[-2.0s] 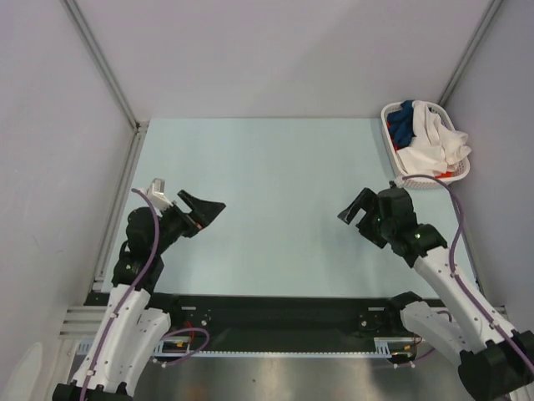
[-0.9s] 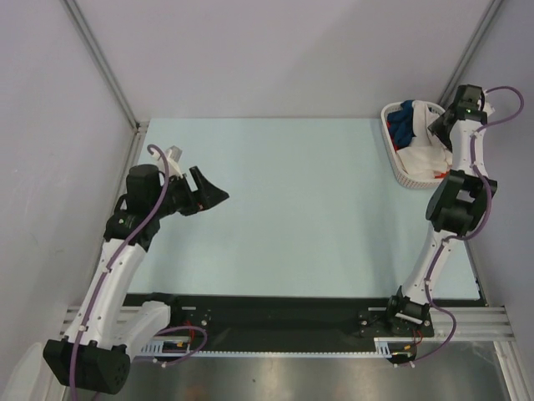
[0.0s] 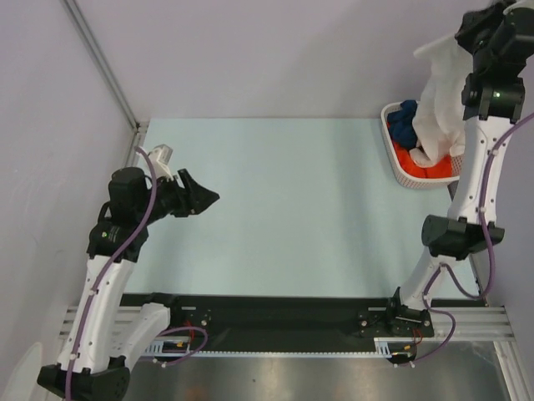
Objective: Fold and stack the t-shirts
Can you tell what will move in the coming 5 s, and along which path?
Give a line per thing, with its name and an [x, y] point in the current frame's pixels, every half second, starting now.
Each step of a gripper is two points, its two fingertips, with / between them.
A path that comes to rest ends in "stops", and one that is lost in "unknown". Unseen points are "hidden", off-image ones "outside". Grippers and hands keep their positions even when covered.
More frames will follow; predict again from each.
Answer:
white t-shirt with red Coca-Cola print: [442, 102] [380, 125] [300, 236] [299, 239] [299, 238] [301, 228] [303, 203] [291, 203] [286, 195] [277, 202] [273, 224]
robot's left gripper: [204, 196]/[217, 194] [188, 199]/[202, 201] [185, 206]/[201, 205] [256, 238]/[279, 240] [270, 255]/[283, 258] [263, 223]/[263, 223] [195, 171]/[195, 171] [143, 179]/[143, 179] [190, 174]/[190, 174] [258, 93]/[279, 92] [233, 181]/[258, 184]
robot's right gripper: [468, 14]/[468, 14] [431, 9]/[431, 9] [339, 161]/[360, 175] [332, 257]/[349, 264] [309, 286]/[325, 291] [324, 242]/[324, 242] [367, 158]/[367, 158] [400, 150]/[400, 150] [370, 154]/[370, 154] [295, 241]/[307, 242] [310, 206]/[326, 212]

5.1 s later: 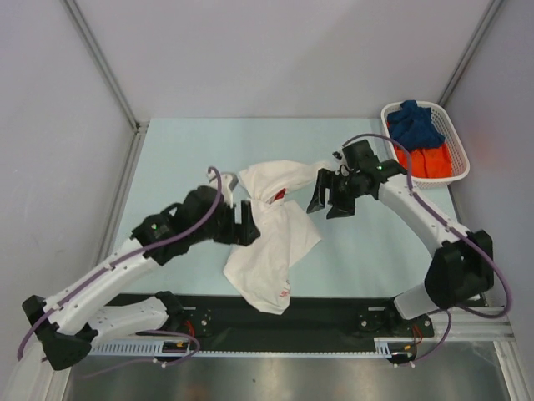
white t-shirt with red Coca-Cola print: [272, 231] [273, 230] [273, 229] [274, 228] [251, 209] [260, 185] [266, 216] [290, 211] stops
robot's left gripper: [235, 228]/[259, 231] [216, 262]/[240, 255] [232, 265]/[247, 258] [235, 242]/[235, 242] [193, 176]/[193, 176] [94, 150]/[94, 150] [185, 107]/[185, 107] [213, 118]/[238, 118] [234, 230]/[251, 228] [247, 262]/[264, 256] [253, 266]/[270, 261]
robot's right gripper: [308, 211]/[326, 216] [301, 192]/[321, 198] [311, 162]/[329, 169] [323, 163]/[325, 163] [342, 138]/[342, 138] [408, 130]/[408, 130] [389, 149]/[389, 149] [357, 149]/[375, 152] [310, 248]/[318, 246] [294, 267]/[306, 264] [326, 242]/[326, 242]

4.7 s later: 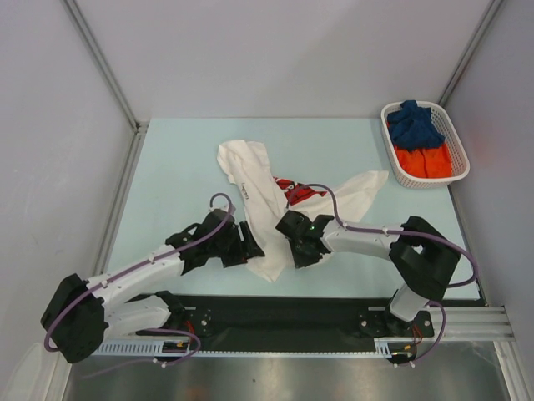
white t-shirt with red Coca-Cola print: [290, 211] [288, 205] [293, 198] [310, 209] [327, 220] [310, 217] [292, 211] [288, 209] stops
robot's left gripper: [248, 260]/[264, 254] [257, 269]/[277, 263] [264, 273]/[285, 268] [264, 253]/[264, 253] [224, 224]/[224, 224] [197, 195]/[197, 195] [184, 190]/[184, 190] [193, 209]/[193, 209] [228, 218]/[231, 217] [208, 215]/[225, 211] [219, 231]/[234, 225]
robot's right gripper: [299, 266]/[304, 264] [352, 225]/[352, 225] [366, 174]/[366, 174] [374, 166]/[374, 166] [413, 135]/[413, 135] [384, 142]/[384, 142] [365, 131]/[365, 131] [356, 147]/[377, 153] [336, 227]/[354, 230] [337, 230]/[355, 233] [336, 233]/[354, 236]

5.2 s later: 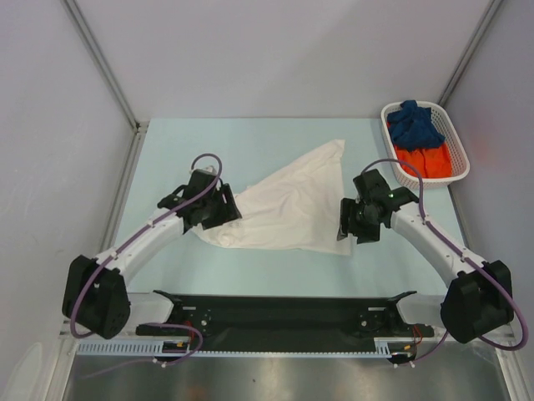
robot's left gripper: [223, 222]/[240, 216] [228, 215]/[244, 210] [215, 227]/[222, 225] [212, 233]/[221, 231] [215, 227]/[221, 225] [220, 225]/[220, 225] [214, 207]/[214, 207] [199, 204]/[199, 204] [182, 246]/[182, 246] [159, 246]/[176, 231] [183, 220]/[195, 215]
robot's right gripper: [339, 238]/[357, 241] [344, 247]/[361, 253] [341, 247]/[354, 253] [340, 245]/[353, 251] [340, 245]/[353, 251] [341, 246]/[353, 252] [346, 250]/[356, 255] [347, 250]/[357, 256] [347, 251]/[357, 256] [335, 243]/[346, 247] [317, 219]/[325, 219]

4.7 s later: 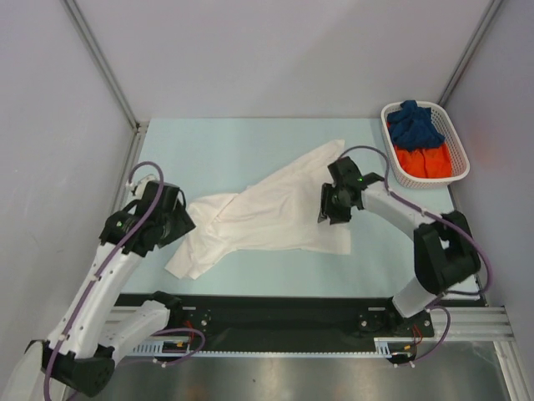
white t-shirt with red Coca-Cola print: [277, 213] [290, 209] [302, 207] [310, 206] stops
robot's left gripper: [173, 234]/[189, 224] [184, 221]/[197, 217] [215, 239]/[226, 239] [229, 274]/[237, 276] [231, 278]/[238, 281] [230, 277]/[235, 279] [231, 278]/[234, 279] [231, 278]/[231, 278] [232, 237]/[232, 237] [225, 240]/[225, 240] [228, 231]/[228, 231]
robot's right gripper: [319, 221]/[330, 223] [320, 217]/[329, 217] [354, 205]/[365, 208] [345, 202]/[359, 204] [347, 213]/[360, 217] [348, 213]/[362, 216] [350, 213]/[364, 217] [351, 215]/[365, 219] [359, 220]/[373, 225] [364, 226]/[377, 232] [386, 231]/[396, 241]

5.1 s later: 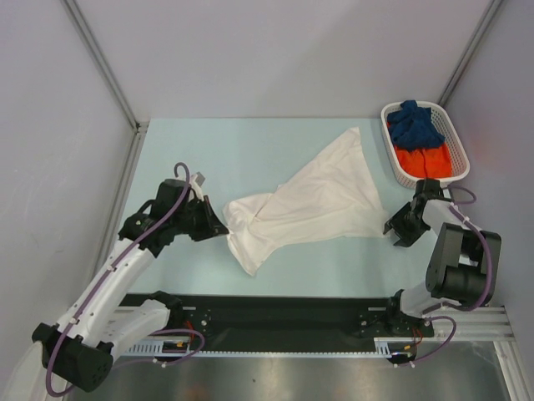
white t-shirt with red Coca-Cola print: [310, 206] [302, 197] [294, 188] [287, 183] [281, 181] [268, 151] [255, 103] [242, 99] [253, 164] [255, 114] [255, 62]
robot's left gripper: [227, 230]/[227, 230] [223, 224]/[223, 224] [199, 183]/[199, 183] [104, 136]/[104, 136] [90, 105]/[90, 105] [135, 2]/[135, 2] outside outside outside outside outside
robot's right gripper: [385, 233]/[395, 243] [388, 230]/[390, 232] [400, 206]/[400, 206] [437, 140]/[437, 140] [447, 106]/[447, 106] [415, 52]/[415, 52] [417, 31]/[417, 31] [458, 45]/[458, 45] [465, 22]/[465, 22] [400, 10]/[400, 10] [415, 18]/[415, 18]

